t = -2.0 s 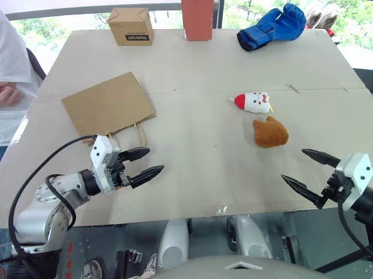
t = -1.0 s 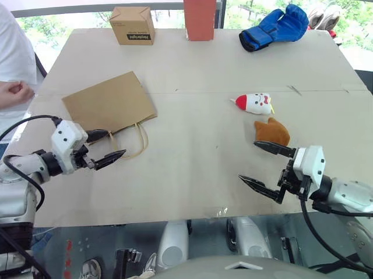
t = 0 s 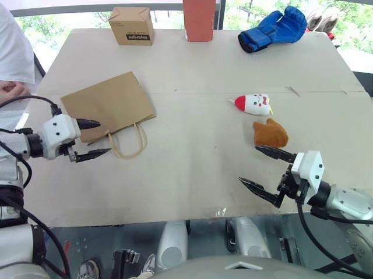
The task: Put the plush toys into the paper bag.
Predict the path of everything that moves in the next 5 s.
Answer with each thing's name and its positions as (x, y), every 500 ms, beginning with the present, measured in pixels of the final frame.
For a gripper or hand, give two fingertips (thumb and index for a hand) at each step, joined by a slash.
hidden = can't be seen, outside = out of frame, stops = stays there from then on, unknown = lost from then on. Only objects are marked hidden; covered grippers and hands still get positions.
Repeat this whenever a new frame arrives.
brown paper bag: (109, 107) (109, 107) (115, 106) (139, 110) (169, 113) (181, 108) (177, 100) (177, 95) (181, 95) (179, 103) (172, 113)
brown plush toy: (270, 133) (270, 133) (270, 133) (270, 133) (270, 133) (270, 133) (270, 133) (269, 134) (268, 134) (245, 130) (210, 123)
left gripper: (101, 124)/(111, 149) (111, 124)/(117, 151) (137, 126)/(140, 133) (165, 101)/(168, 103) (188, 72)/(191, 73) (183, 56)/(186, 56) (161, 48)/(164, 48) (165, 50)/(168, 49) (178, 50)/(181, 50) (181, 60)/(184, 60) (180, 71)/(182, 72)
right gripper: (255, 147)/(238, 177) (256, 147)/(238, 177) (256, 140)/(237, 169) (234, 133)/(218, 153) (197, 126)/(186, 139) (181, 119)/(172, 129) (185, 115)/(174, 125) (224, 113)/(212, 122) (261, 130)/(256, 135) (248, 125)/(245, 132) (214, 113)/(208, 127)
human hand: (15, 84)/(27, 91) (19, 80)/(28, 88) (25, 80)/(34, 89) (25, 81)/(35, 88) (15, 83)/(28, 87) (14, 83)/(29, 84) (16, 83)/(31, 85) (17, 83)/(31, 85) stops

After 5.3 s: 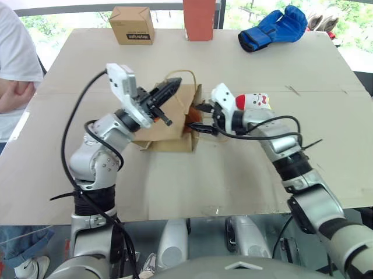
brown paper bag: (167, 119) (166, 117) (167, 116) (167, 118) (163, 118) (159, 117) (155, 119) (154, 118) (153, 118) (151, 119) (163, 118)
brown plush toy: (188, 119) (185, 115) (183, 113) (184, 116) (180, 116) (175, 116) (172, 118) (170, 118) (167, 117) (165, 117) (175, 116)
white and red plush toy: (252, 103) (232, 106) (207, 109) (191, 118) (188, 121) (185, 124) (185, 128) (185, 132) (183, 133) (178, 131) (177, 128)
left gripper: (179, 78)/(182, 79) (175, 71)/(178, 71) (180, 67)/(183, 67) (181, 67)/(184, 67) (171, 65)/(174, 65) (160, 64)/(163, 64) (162, 66)/(165, 66) (158, 66)/(161, 67) (155, 66)/(157, 67) (158, 67)/(161, 67) (176, 66)/(179, 66)
right gripper: (193, 106)/(186, 124) (211, 107)/(203, 121) (207, 107)/(202, 116) (201, 115)/(195, 123) (218, 123)/(206, 132) (234, 131)/(216, 140) (217, 130)/(212, 132) (215, 136)/(213, 138) (211, 137)/(209, 139) (200, 132)/(198, 134) (191, 131)/(189, 133)
human hand: (18, 82)/(32, 83) (17, 83)/(31, 84) (14, 86)/(28, 87) (14, 85)/(28, 87) (14, 85)/(28, 87) (14, 85)/(29, 87) (8, 88)/(23, 89) stops

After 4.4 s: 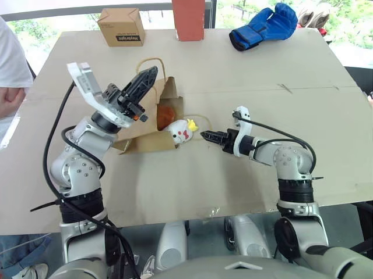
brown paper bag: (149, 119) (160, 118) (171, 117) (177, 107) (177, 106) (177, 105) (178, 104) (186, 108) (193, 113) (192, 111) (190, 108)
brown plush toy: (163, 117) (173, 116) (183, 115) (188, 109) (185, 106) (183, 103) (185, 101) (196, 102) (205, 105) (205, 105) (201, 103)
white and red plush toy: (178, 132) (177, 129) (177, 125) (182, 118) (183, 117) (184, 116) (185, 114) (192, 114) (197, 116) (195, 115) (192, 113)
left gripper: (154, 67)/(157, 67) (172, 66)/(175, 67) (190, 65)/(193, 66) (185, 59)/(189, 60) (166, 50)/(169, 51) (149, 43)/(153, 44) (147, 43)/(150, 45) (156, 57)/(159, 58) (169, 82)/(173, 88) (152, 95)/(160, 109) (169, 113)/(180, 132)
right gripper: (202, 133)/(200, 134) (192, 131)/(191, 133) (183, 130)/(181, 133) (202, 125)/(200, 127) (227, 132)/(225, 133) (241, 133)/(239, 134) (224, 103)/(222, 104) (224, 87)/(220, 90) (236, 107)/(228, 115) (274, 122)/(260, 142) (217, 122)/(215, 125)
human hand: (8, 88)/(22, 90) (10, 87)/(25, 88) (12, 85)/(27, 86) (14, 85)/(28, 86) (15, 84)/(29, 85) (15, 84)/(30, 85) (16, 85)/(29, 88) (16, 86)/(26, 91) (11, 83)/(15, 90) (4, 83)/(1, 91) (4, 85)/(1, 92)

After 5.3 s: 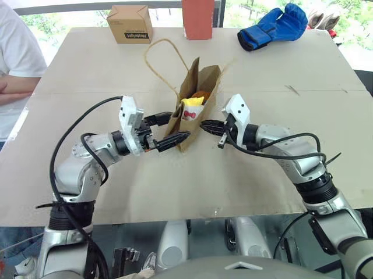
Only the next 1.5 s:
brown paper bag: (194, 105) (202, 99) (215, 108) (218, 110)
white and red plush toy: (192, 111) (194, 103) hidden hidden
left gripper: (177, 115)/(191, 133) (182, 109)/(189, 112) (186, 106)/(189, 109) (186, 102)/(188, 124)
right gripper: (201, 122)/(199, 125) (201, 127)/(199, 131) (288, 137)/(268, 163) (290, 133)/(266, 161)
human hand: (6, 83)/(2, 90) (14, 84)/(28, 93) (4, 66)/(27, 69) (10, 49)/(19, 53)

